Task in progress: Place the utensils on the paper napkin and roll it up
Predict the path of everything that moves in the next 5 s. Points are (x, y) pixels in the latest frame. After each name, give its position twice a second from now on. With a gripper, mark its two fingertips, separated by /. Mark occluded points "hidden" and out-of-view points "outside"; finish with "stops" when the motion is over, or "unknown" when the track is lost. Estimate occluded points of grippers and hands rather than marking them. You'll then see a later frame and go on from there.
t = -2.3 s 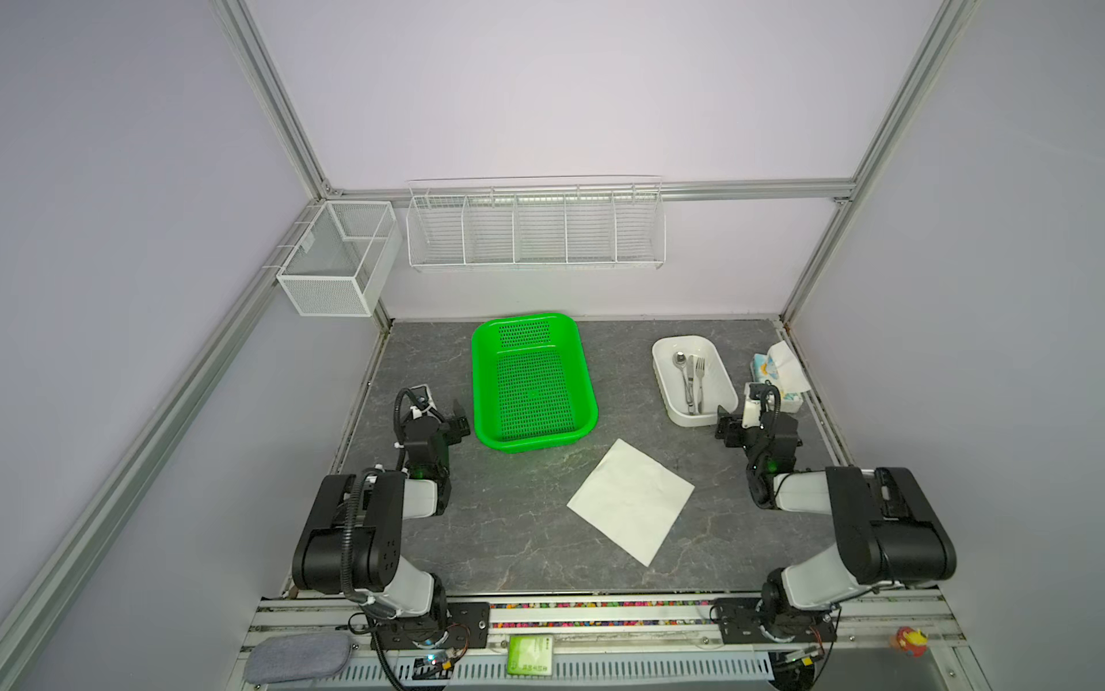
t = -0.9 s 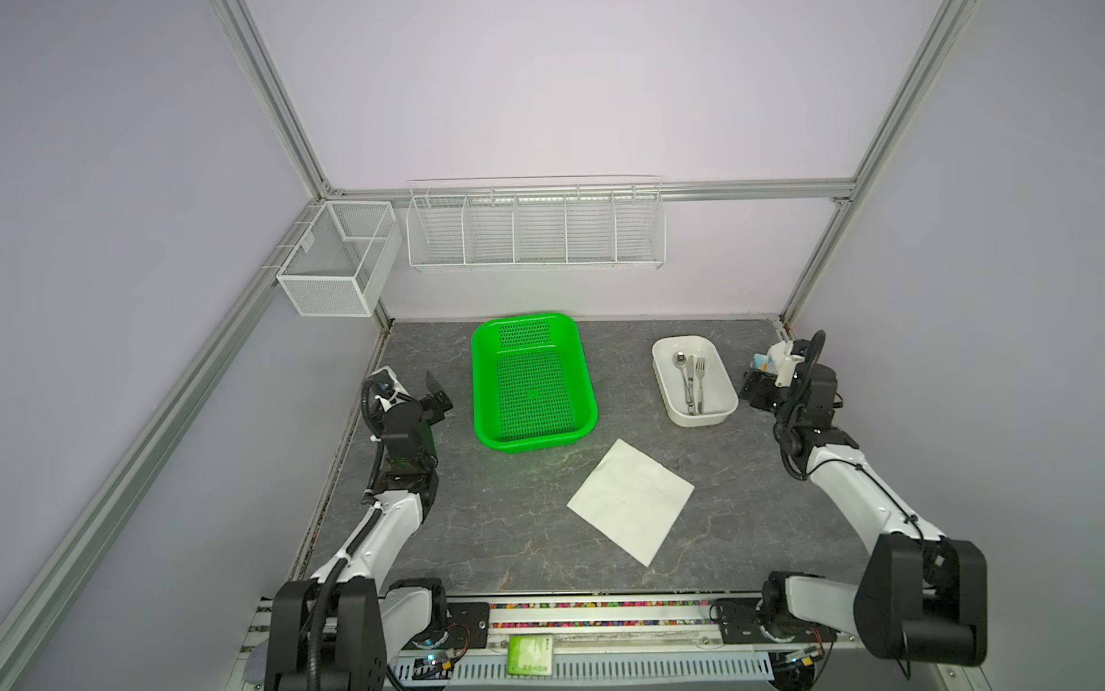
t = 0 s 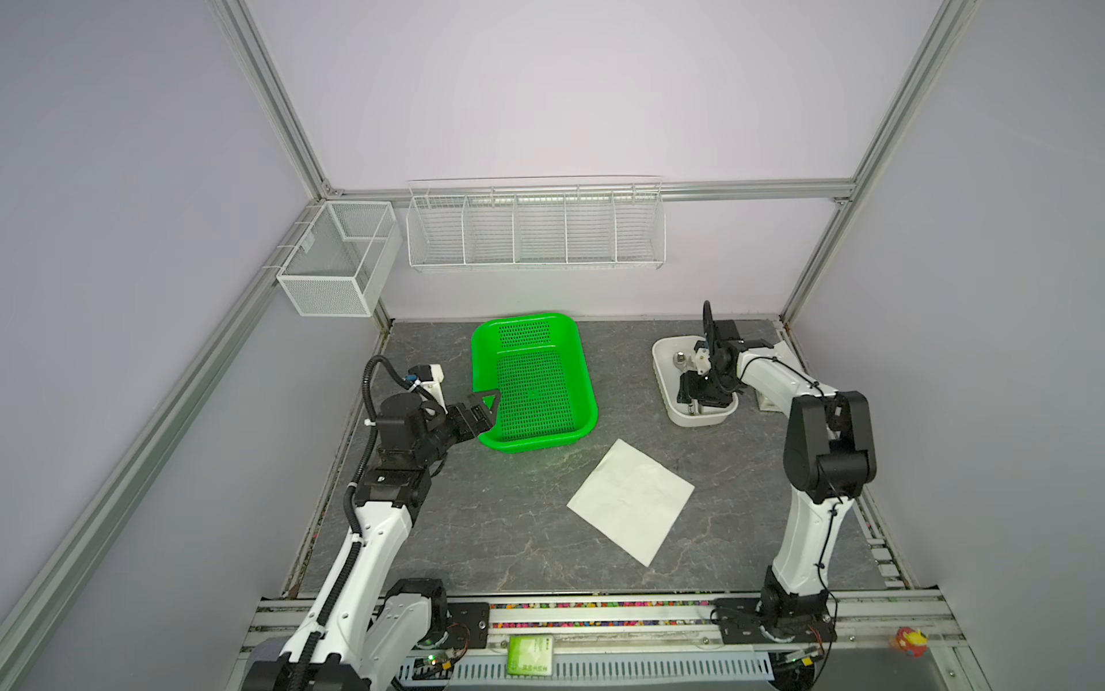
white plastic tub: (694, 380) (705, 400) stops
metal knife: (691, 385) (701, 405) (703, 408) (703, 408) (703, 408) (705, 409) (708, 407) (710, 406) (712, 401) (714, 393) (703, 390)
metal fork: (701, 385) (710, 403) stops
metal spoon: (684, 378) (693, 398) stops
robot's left gripper: (464, 405)/(497, 393) (495, 419)/(528, 411) (533, 419)/(572, 422) (536, 419)/(577, 423) (533, 418)/(574, 422) stops
robot's right gripper: (678, 400)/(701, 403) (698, 437)/(723, 438) (710, 412)/(725, 413) (697, 408)/(707, 410) (696, 415)/(706, 416) (701, 416)/(707, 417) (706, 412)/(710, 413) (707, 411)/(711, 412) (709, 407)/(713, 408) (712, 400)/(716, 400) (702, 391)/(707, 391)

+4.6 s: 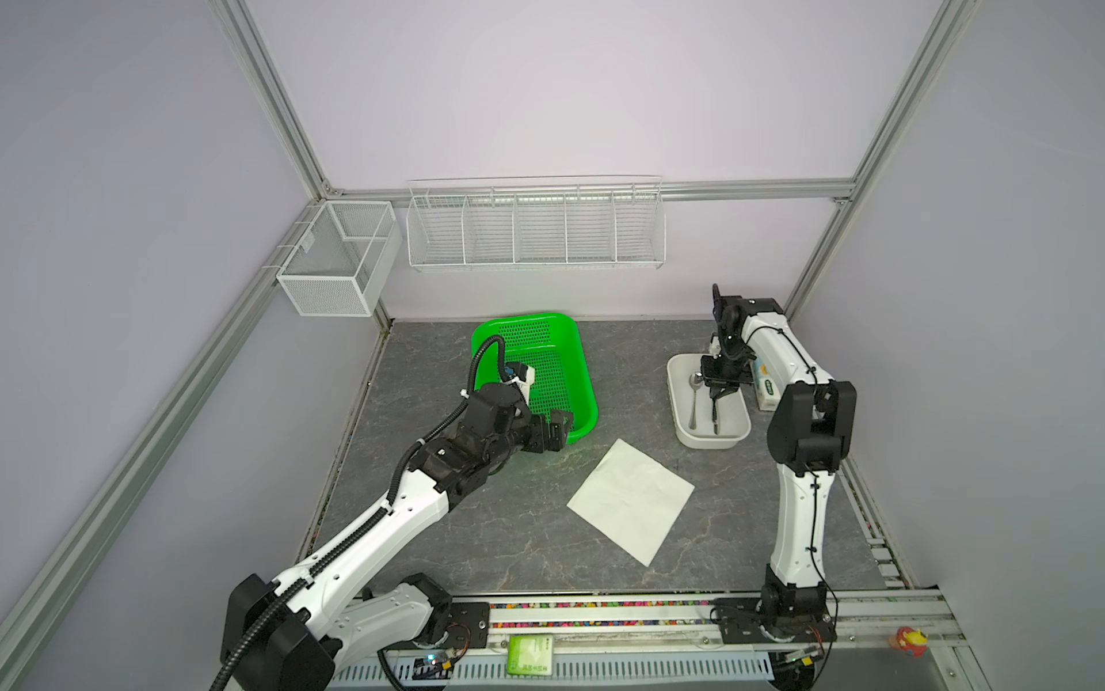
metal knife: (715, 390) (699, 390) (660, 439) (630, 465) (627, 473) stops
robot's left gripper: (527, 413)/(570, 416) (529, 413)/(571, 417) (529, 417)/(570, 421) (525, 425)/(567, 429) (523, 427)/(565, 431) (523, 427)/(565, 431) (523, 427)/(565, 431) (524, 427)/(565, 431) (524, 427)/(566, 431) (547, 422)/(586, 426) (596, 424)/(636, 436)
robot's right gripper: (712, 396)/(716, 397) (695, 397)/(699, 397) (657, 447)/(662, 447) (628, 470)/(633, 470) (626, 479)/(631, 479) (625, 481)/(630, 481) (626, 482)/(631, 482) (624, 486)/(634, 486) (632, 451)/(647, 451) (702, 415)/(716, 417) (713, 412)/(725, 414)

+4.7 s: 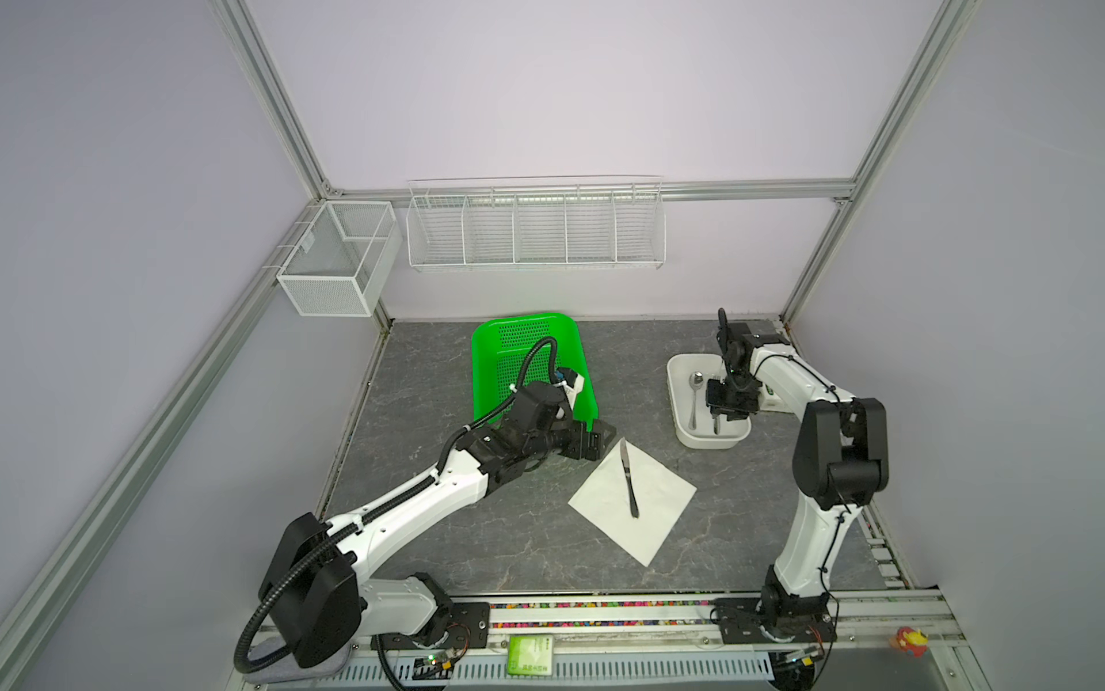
metal fork: (716, 404) (716, 404) (716, 404) (716, 404) (713, 403) (713, 403) (713, 403) (714, 403) (717, 398) (716, 389) (689, 422)
robot's left gripper: (573, 423)/(612, 431) (616, 426)/(656, 438) (638, 419)/(678, 430) (651, 420)/(691, 426) (647, 422)/(687, 429) (640, 421)/(681, 428) (637, 422)/(678, 430) (637, 421)/(678, 429) (636, 422)/(677, 430) (636, 422)/(677, 430) (616, 422)/(658, 429)
robot's right gripper: (714, 416)/(727, 418) (709, 406)/(721, 408) (709, 415)/(720, 416) (710, 410)/(720, 411) (712, 409)/(717, 410) (715, 403)/(719, 403) (713, 403)/(721, 404) (713, 410)/(718, 410) (715, 406)/(717, 406) (721, 386)/(723, 386) (680, 418)/(683, 418)

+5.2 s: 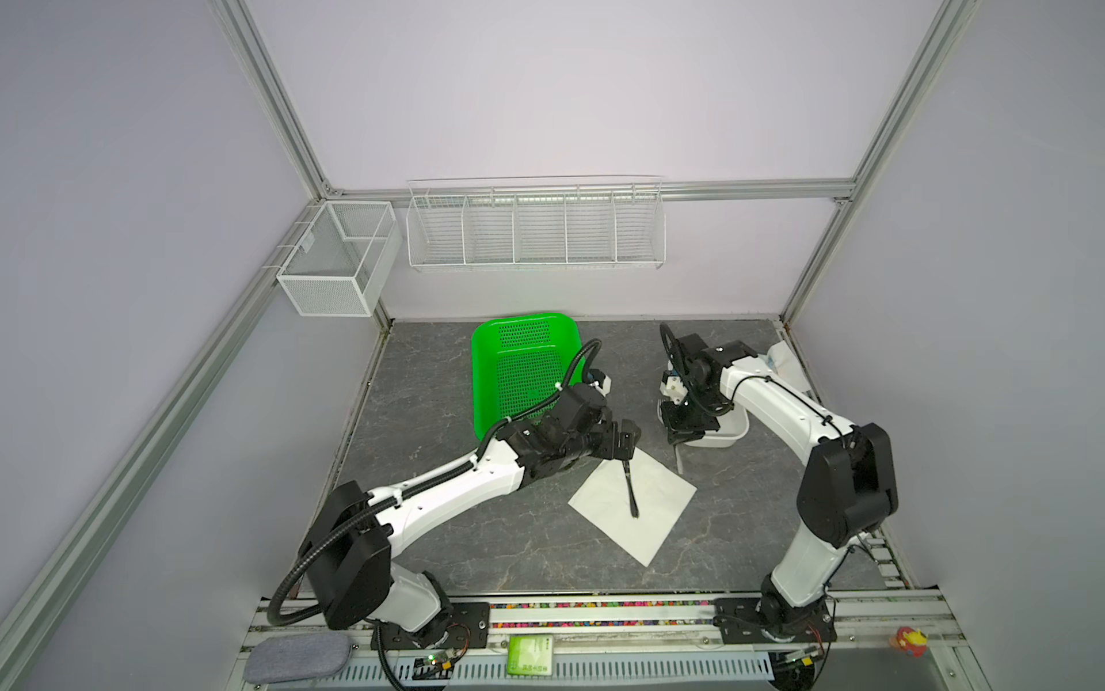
metal fork: (675, 441) (646, 472) (642, 473) stops
robot's left gripper: (595, 426)/(638, 432) (573, 427)/(617, 431) (572, 428)/(615, 432) (570, 428)/(614, 431) (569, 428)/(613, 431) (570, 430)/(614, 433) (571, 430)/(614, 434) (577, 428)/(620, 432) (592, 430)/(634, 434) (618, 429)/(658, 435) (616, 429)/(658, 437)
robot's right gripper: (670, 442)/(674, 442) (643, 475)/(646, 475) (640, 479)/(643, 479) (640, 480)/(644, 480) (639, 484)/(643, 483) (638, 485)/(643, 484) (636, 485)/(642, 484) (637, 469)/(648, 468) (679, 435)/(690, 436) (700, 417)/(711, 418) (693, 403)/(704, 404)

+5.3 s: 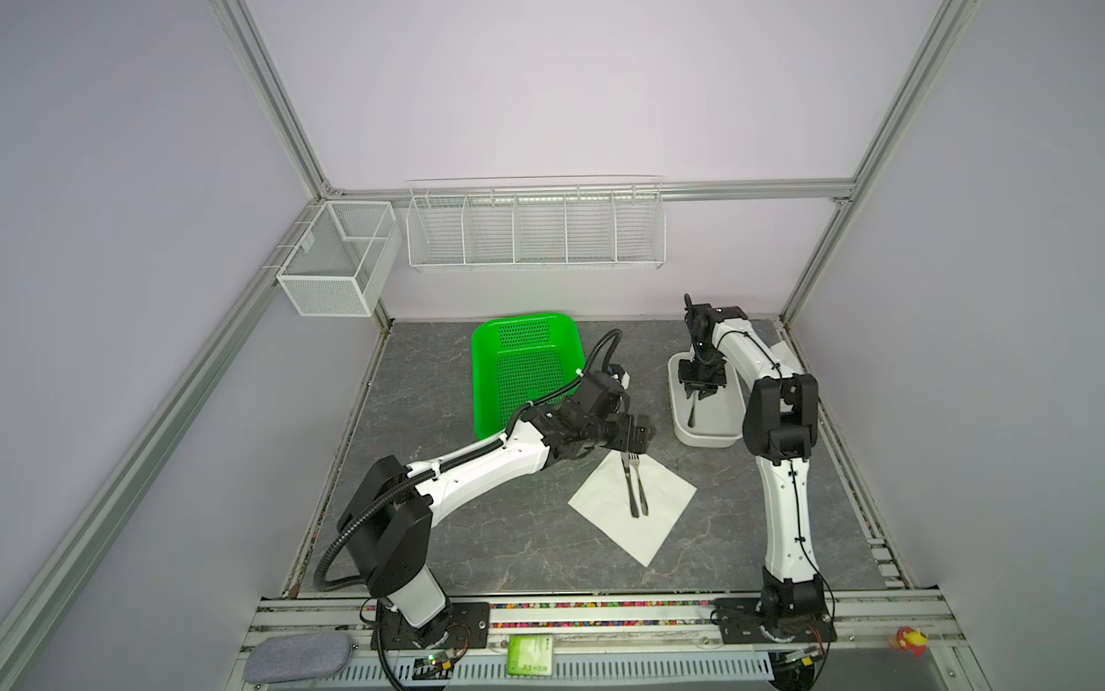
white plastic tub: (708, 399) (708, 399) (708, 399) (708, 398) (708, 397) (708, 397) (708, 397) (708, 400) (708, 406) (712, 415) (720, 427)
metal spoon: (694, 397) (699, 399) (707, 402) (708, 401) (707, 399) (706, 397) (705, 396) (706, 399) (709, 404) (713, 413) (713, 423)
robot's left gripper: (611, 423)/(653, 431) (601, 411)/(643, 416) (596, 410)/(638, 415) (594, 405)/(637, 410) stops
robot's right gripper: (689, 397)/(700, 398) (693, 413)/(699, 413) (708, 413)/(715, 413) (703, 406)/(712, 406) (708, 416)/(712, 416) (708, 409)/(711, 409) (709, 403)/(712, 403) (707, 390)/(718, 391) (707, 395)/(712, 395) (714, 404)/(716, 404) (708, 413)/(713, 413)

